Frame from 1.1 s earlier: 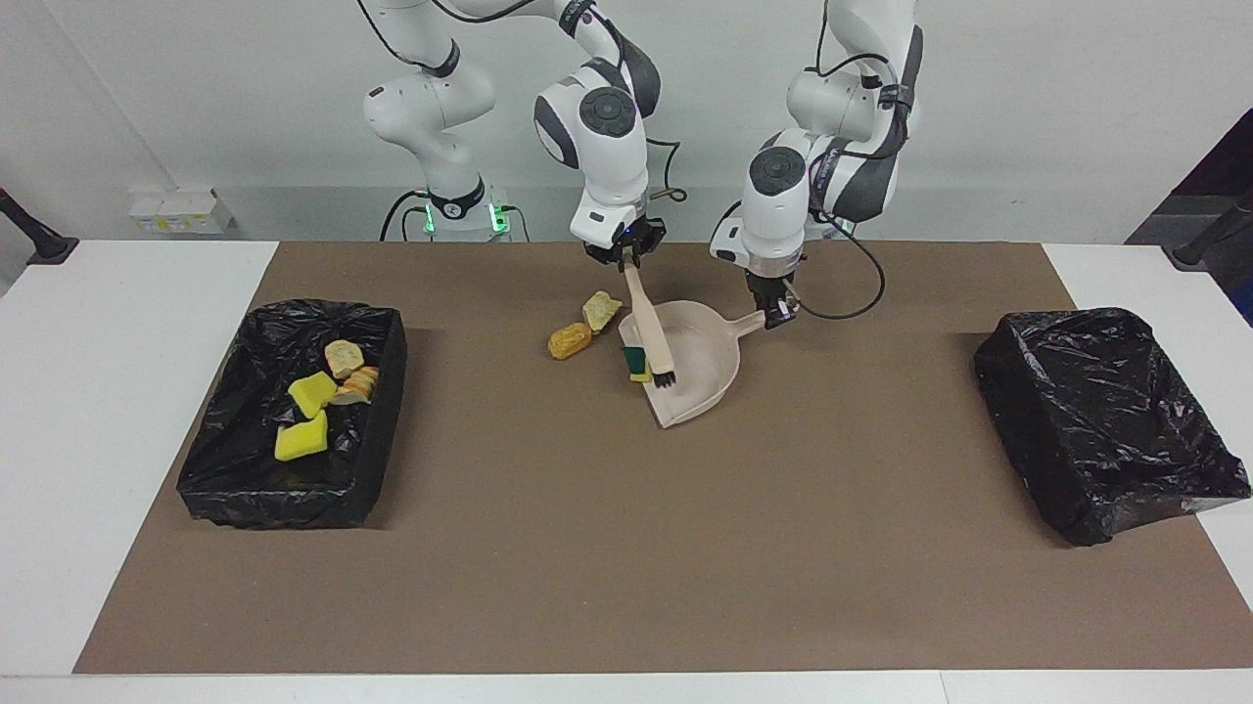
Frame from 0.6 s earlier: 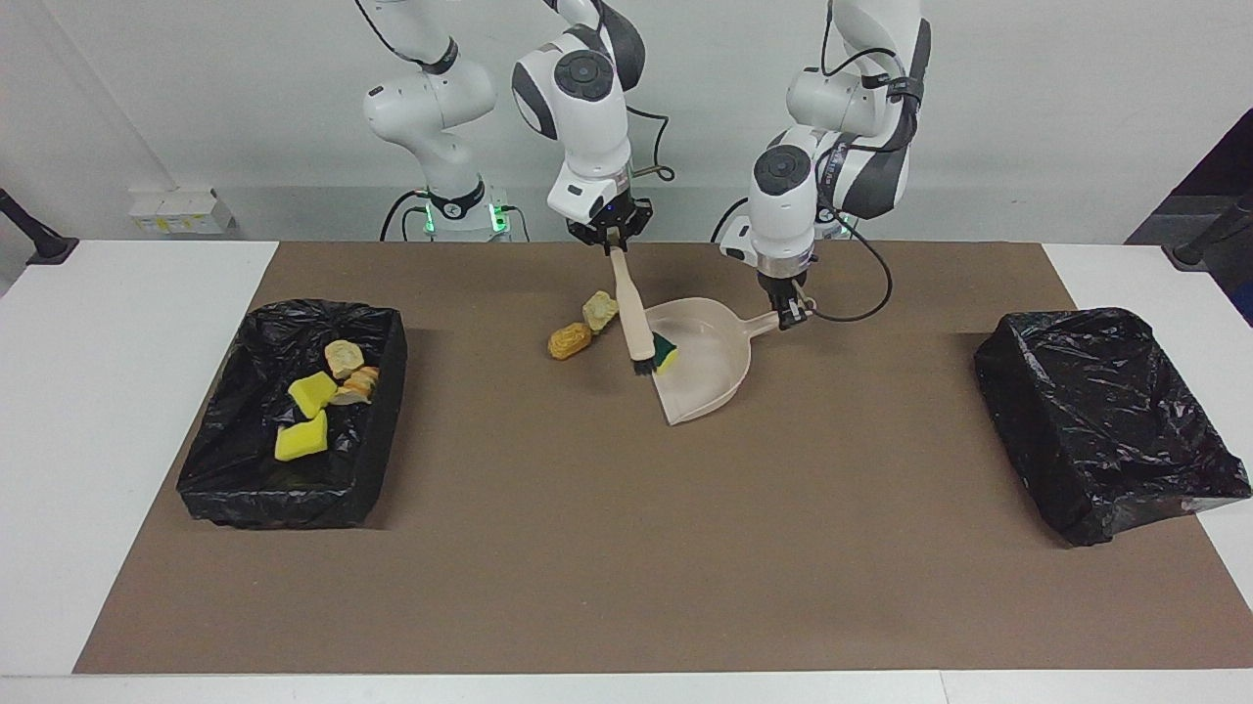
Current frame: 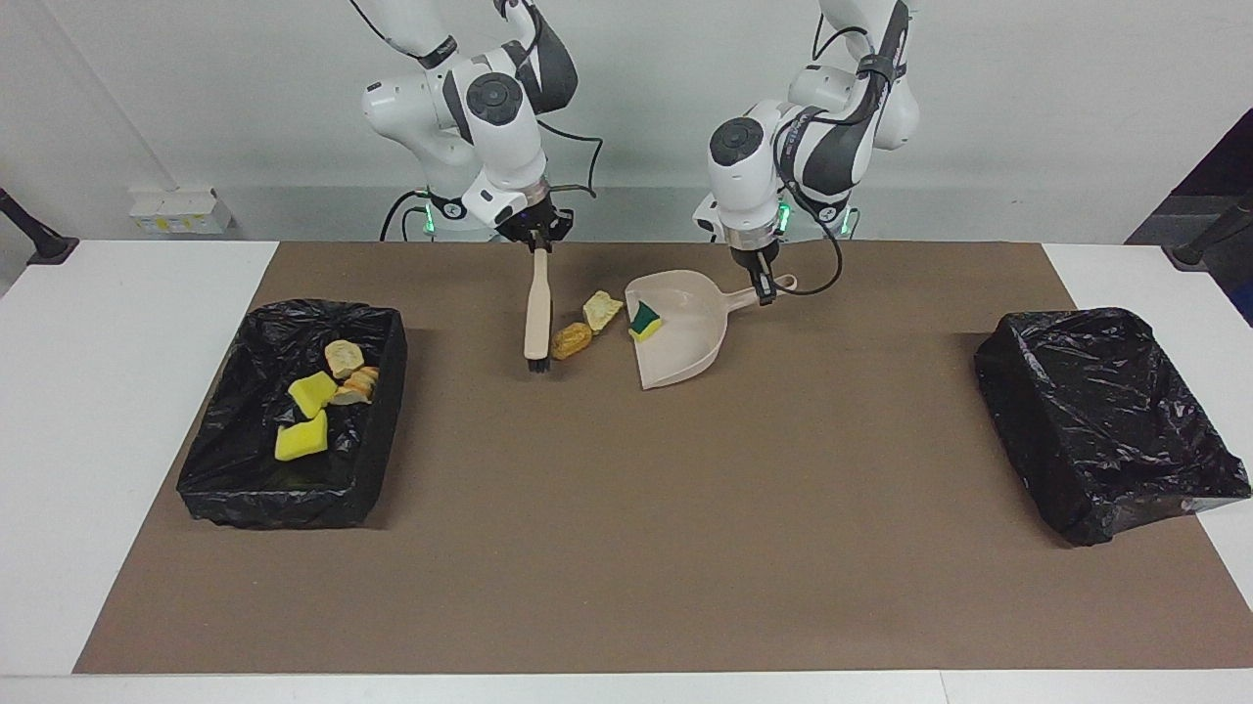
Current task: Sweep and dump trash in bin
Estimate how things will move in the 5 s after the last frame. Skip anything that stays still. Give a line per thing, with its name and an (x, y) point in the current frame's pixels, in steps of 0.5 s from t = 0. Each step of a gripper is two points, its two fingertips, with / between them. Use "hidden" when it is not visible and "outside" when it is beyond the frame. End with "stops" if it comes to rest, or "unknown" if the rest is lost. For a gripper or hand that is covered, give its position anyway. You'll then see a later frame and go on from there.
beige hand brush: (536, 309) (537, 313) (599, 313) (626, 313) (618, 309) (625, 302) (667, 297) (692, 296) stops
beige dustpan: (679, 325) (665, 319) (662, 321) (667, 327) (692, 342) (742, 347) (825, 352) (933, 357) (1048, 360) (1144, 371) (1184, 392)
green and yellow sponge: (644, 321) (639, 313) (663, 300) (674, 306) (699, 319) (749, 325) (829, 328) (933, 331) (1046, 332) (1145, 344) (1171, 368)
golden bread roll: (570, 340) (583, 338) (632, 331) (654, 339) (680, 354) (729, 359) (810, 365) (918, 371) (1034, 374) (1126, 387) (1126, 430)
pale croissant piece: (601, 309) (603, 307) (626, 301) (646, 306) (667, 319) (716, 321) (797, 321) (901, 324) (1012, 327) (1105, 342) (1128, 370)
robot's left gripper: (760, 290)/(765, 303) (740, 281)/(745, 293) (737, 284)/(742, 296) (740, 288)/(745, 300) (767, 309)/(773, 321) (831, 321)/(838, 334) (917, 332)/(925, 347) (1043, 339)/(1053, 357) (1161, 330)/(1173, 347) outside outside
robot's right gripper: (533, 241)/(546, 241) (524, 251)/(536, 251) (583, 251)/(596, 249) (612, 249)/(625, 247) (602, 245)/(616, 242) (605, 237)/(619, 235) (659, 228)/(672, 228) (685, 237)/(698, 237) (684, 240)/(696, 240) (682, 243)/(700, 243) (666, 254)/(714, 255)

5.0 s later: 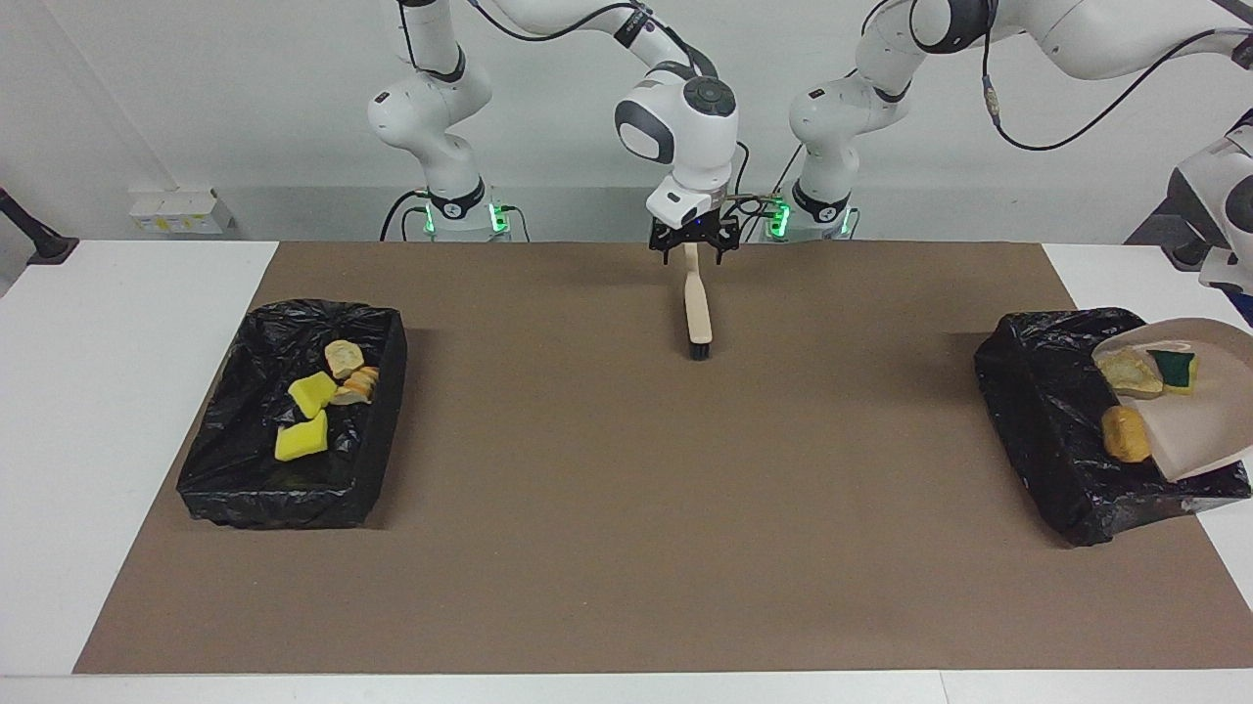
beige dustpan: (1186, 393) (1194, 364) (1196, 343) (1148, 352) (998, 380) (861, 421) (746, 456) (697, 467) stops
green and yellow sponge: (1173, 370) (1140, 377) (1118, 395) (1126, 430) stops
golden bread roll: (1126, 432) (1097, 436) (1075, 438) stops
pale croissant piece: (1130, 372) (1093, 384) (1065, 393) stops
robot's left gripper: outside outside outside outside (1102, 295)/(1119, 311) (917, 325)/(936, 336) (766, 356)/(785, 362) (698, 376)/(717, 381) (740, 377)/(797, 389) (864, 388)/(930, 395) (953, 321)/(1022, 321)
robot's right gripper: (665, 255)/(713, 256) (598, 257)/(652, 264) (453, 232)/(514, 240) (325, 217)/(396, 227) (296, 234)/(371, 245) (266, 235)/(343, 243) (293, 232)/(367, 237) (301, 227)/(373, 232) stops

